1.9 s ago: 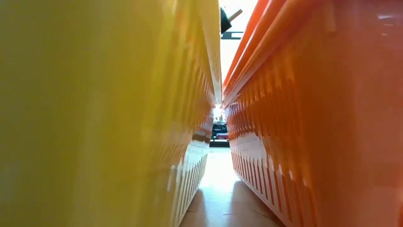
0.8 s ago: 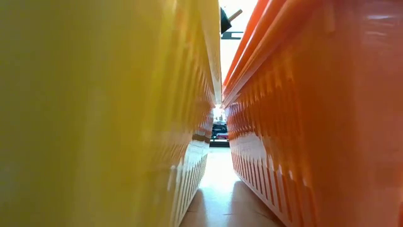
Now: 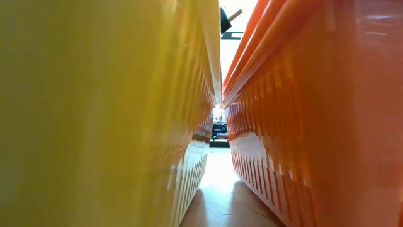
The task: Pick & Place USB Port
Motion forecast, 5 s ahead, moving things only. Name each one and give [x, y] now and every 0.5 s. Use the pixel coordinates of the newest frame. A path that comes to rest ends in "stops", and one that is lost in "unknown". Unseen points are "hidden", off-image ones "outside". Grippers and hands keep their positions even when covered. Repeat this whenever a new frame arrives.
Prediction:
orange plastic basket: [321, 113] [321, 113] [321, 113] [321, 113] [321, 113] [321, 113] [320, 110] [316, 101] [317, 110] stops
dark braided USB cable: hidden hidden hidden hidden [241, 1] [232, 42] [230, 40] [227, 4] hidden hidden hidden

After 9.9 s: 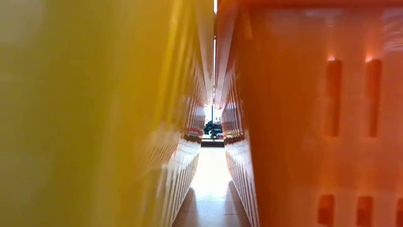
dark braided USB cable: hidden hidden hidden hidden hidden [217, 52] [216, 55] [216, 59] [216, 63] stops

